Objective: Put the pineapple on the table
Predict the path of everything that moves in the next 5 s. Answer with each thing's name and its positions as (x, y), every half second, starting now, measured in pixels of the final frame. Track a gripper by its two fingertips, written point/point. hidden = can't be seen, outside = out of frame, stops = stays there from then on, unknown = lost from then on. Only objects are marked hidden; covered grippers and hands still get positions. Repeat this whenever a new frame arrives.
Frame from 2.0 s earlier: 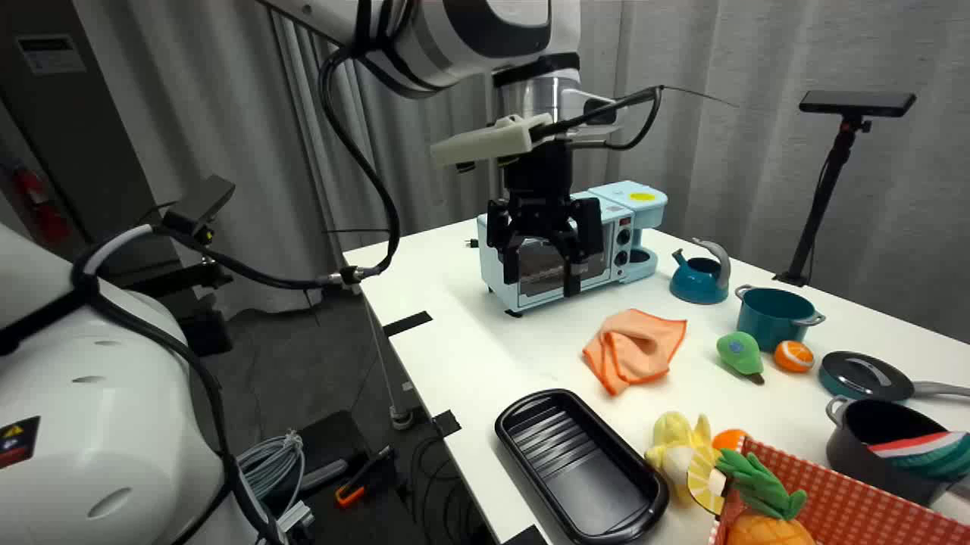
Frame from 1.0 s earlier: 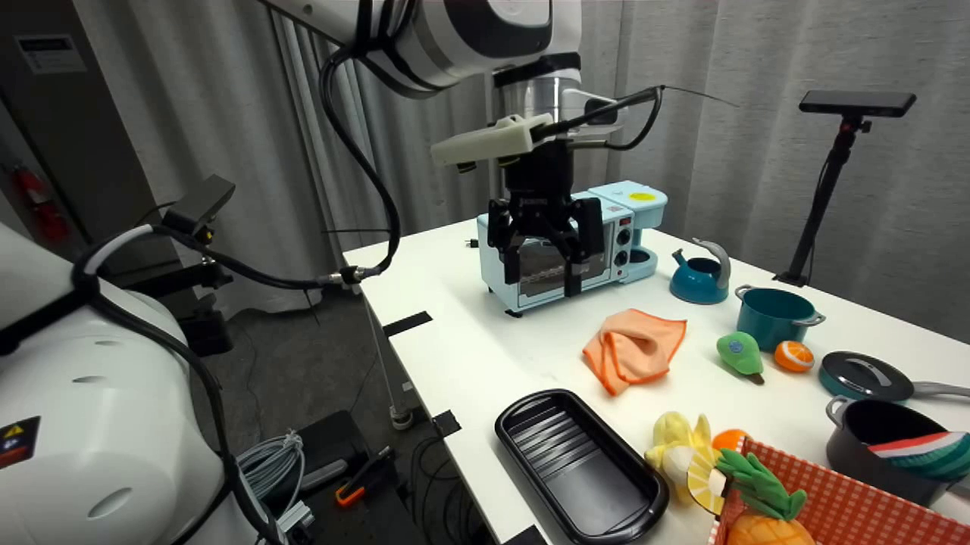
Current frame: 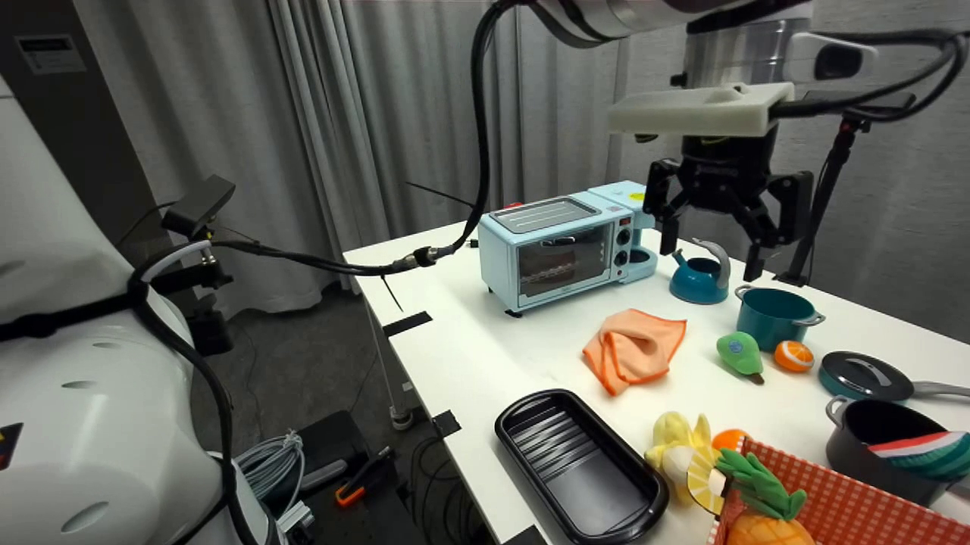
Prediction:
plush pineapple: (767, 522) (767, 522) (767, 522) (767, 522) (766, 521) (770, 512) (805, 473) (889, 375) (849, 273) (783, 219) (719, 254)
gripper: (747, 278)/(670, 255) (799, 358)/(719, 313) (821, 460)/(744, 396) (819, 520)/(745, 446) (793, 515)/(738, 459) (769, 492)/(754, 477) (803, 443)/(795, 436) (884, 313)/(872, 308) (861, 191)/(849, 189) (766, 174)/(757, 172) (695, 218)/(688, 216)

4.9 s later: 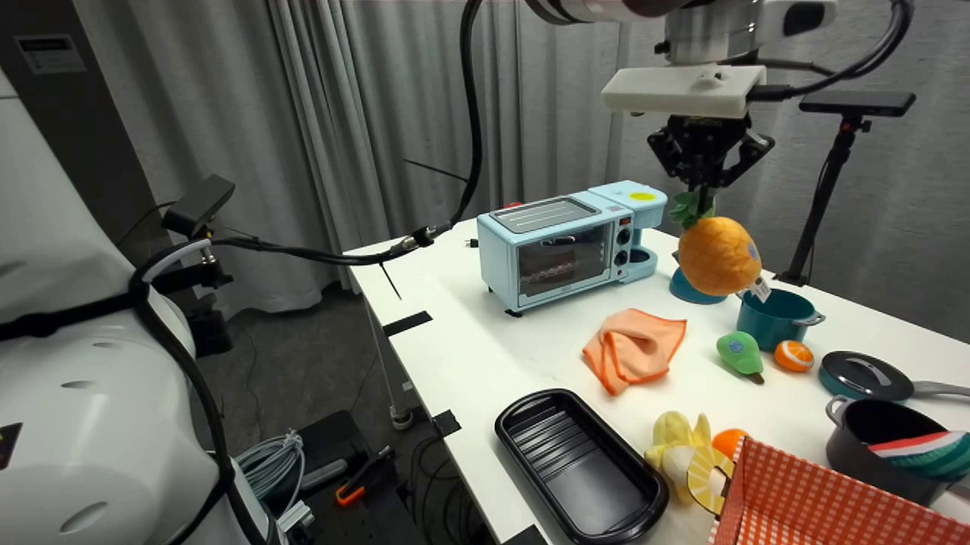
plush pineapple: (717, 250) (730, 278) (728, 314) (718, 344) (688, 357) (666, 362) stops
gripper: (703, 211)/(696, 209) (711, 245)/(704, 244) (715, 284)/(709, 282) (707, 314)/(702, 311) (713, 330)/(691, 319) (738, 315)/(684, 294) (749, 283)/(687, 266) (743, 277)/(679, 260) stops

